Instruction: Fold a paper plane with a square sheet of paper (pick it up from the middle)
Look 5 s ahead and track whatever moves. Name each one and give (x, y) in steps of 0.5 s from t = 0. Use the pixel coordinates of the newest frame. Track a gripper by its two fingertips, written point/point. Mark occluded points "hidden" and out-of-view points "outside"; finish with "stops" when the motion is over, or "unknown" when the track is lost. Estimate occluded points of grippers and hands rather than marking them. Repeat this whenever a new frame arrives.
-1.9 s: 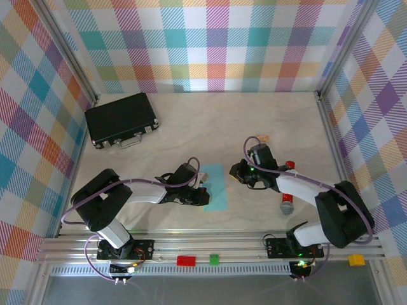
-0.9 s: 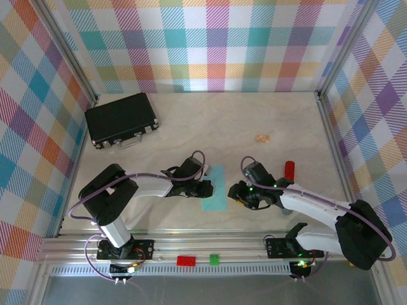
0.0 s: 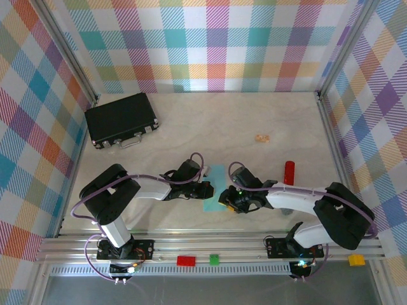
light blue paper sheet: (215, 188) (214, 187) (213, 188) (212, 189) (212, 188) (216, 181) (224, 164) hidden (229, 179) (226, 187) (226, 187)
robot's left gripper: (213, 193)/(213, 193) (213, 193)/(213, 193) (212, 192)/(212, 192) (211, 195)/(211, 195) (211, 195)/(211, 195) (202, 183)/(203, 183) (177, 182)/(184, 183) (157, 180)/(170, 178) (142, 185)/(157, 180) (142, 182)/(157, 176) (173, 190)/(180, 187)
robot's right gripper: (220, 202)/(226, 206) (215, 193)/(222, 199) (213, 189)/(220, 194) (217, 187)/(222, 192) (216, 188)/(217, 189) (223, 178)/(223, 178) (228, 160)/(228, 160) (229, 176)/(230, 176) (224, 175)/(226, 174) (189, 182)/(204, 179) (230, 188)/(233, 189)

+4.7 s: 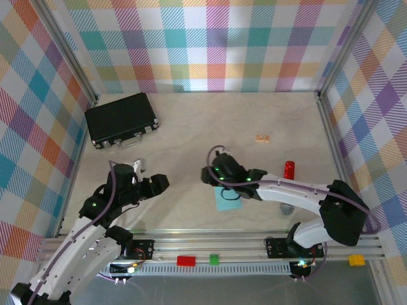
light blue paper sheet: (226, 187) (226, 187) (226, 187) (223, 185) (217, 182) (217, 182) (217, 182) (216, 181) (216, 181) (216, 182) (211, 183)
robot's left gripper: (157, 184)/(168, 180) (181, 190)/(188, 187) (195, 188)/(201, 185) (199, 191)/(205, 188) (202, 190)/(208, 187) (202, 189)/(208, 186) (202, 189)/(207, 186) (203, 189)/(208, 187) (205, 189)/(208, 188) (207, 187)/(208, 187) (202, 189)/(202, 189)
robot's right gripper: (203, 174)/(212, 175) (237, 188)/(239, 189) (230, 191)/(231, 192) (226, 191)/(227, 192) (218, 187)/(218, 187) (218, 185)/(219, 185) (220, 185)/(221, 186) (219, 185)/(220, 185) (219, 184)/(220, 185) (217, 183)/(220, 186) (220, 176)/(228, 179)

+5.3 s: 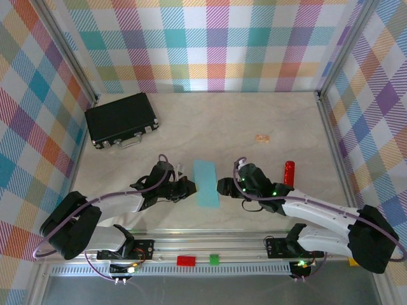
light blue paper sheet: (206, 183) (201, 184) (201, 185) (200, 185) (200, 185) (200, 187) (199, 188) (197, 189) (196, 190) (196, 194) (195, 199)
robot's left gripper: (197, 189)/(197, 189) (193, 190)/(193, 190) (193, 189)/(193, 189) (193, 188)/(193, 188) (192, 191)/(192, 191) (191, 192)/(191, 192) (191, 192)/(191, 192) (190, 192)/(191, 191) (174, 186)/(182, 181) (183, 175)/(184, 175) (194, 179)/(194, 179)
robot's right gripper: (218, 184)/(228, 185) (207, 201)/(216, 191) (195, 216)/(201, 204) (194, 206)/(198, 199) (194, 204)/(198, 199) (196, 204)/(198, 200) (195, 204)/(197, 201) (193, 204)/(194, 203) (194, 204)/(194, 204) (187, 210)/(187, 210) (183, 210)/(183, 210)

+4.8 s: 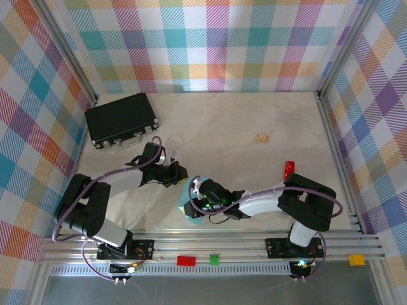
light blue paper sheet: (195, 199) (195, 199) (196, 198) (196, 198) (196, 199) (196, 199) (196, 199) (195, 198) (195, 194) (195, 191) (195, 190)
robot's left gripper: (189, 177)/(190, 177) (196, 185)/(196, 185) (196, 185)/(197, 185) (196, 185)/(196, 185) (196, 185)/(196, 185) (196, 185)/(196, 185) (196, 185)/(196, 185) (194, 184)/(195, 184) (189, 169)/(191, 168) (188, 187)/(188, 187) (189, 191)/(189, 191)
robot's right gripper: (183, 210)/(183, 210) (184, 209)/(184, 209) (195, 203)/(196, 203) (197, 204)/(197, 204) (198, 204)/(199, 204) (199, 205)/(200, 205) (200, 205)/(200, 205) (199, 204)/(199, 204) (198, 200)/(199, 200) stops

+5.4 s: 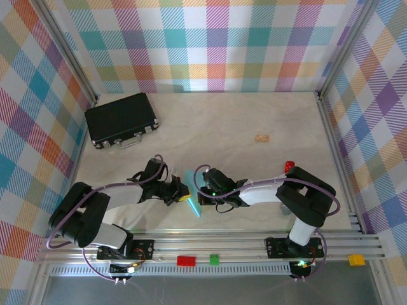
robot's right gripper: (199, 197)/(199, 197) (199, 197)/(199, 197) (198, 197)/(198, 197) (198, 197)/(198, 197) (198, 197)/(198, 197) (198, 197)/(198, 197) (198, 197)/(198, 197) (199, 192)/(207, 192) (185, 200)/(185, 200) (192, 208)/(192, 208) (186, 205)/(186, 205)

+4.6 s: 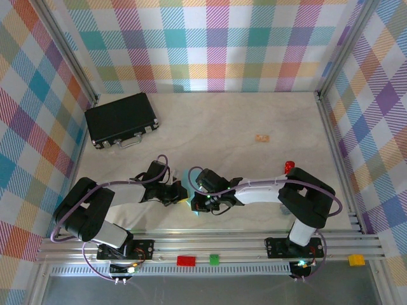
robot's right gripper: (192, 208)/(192, 209) (187, 206)/(187, 206) (196, 216)/(196, 216) (187, 208)/(188, 208) (194, 217)/(195, 217) (189, 205)/(189, 205) (195, 210)/(195, 210) stops

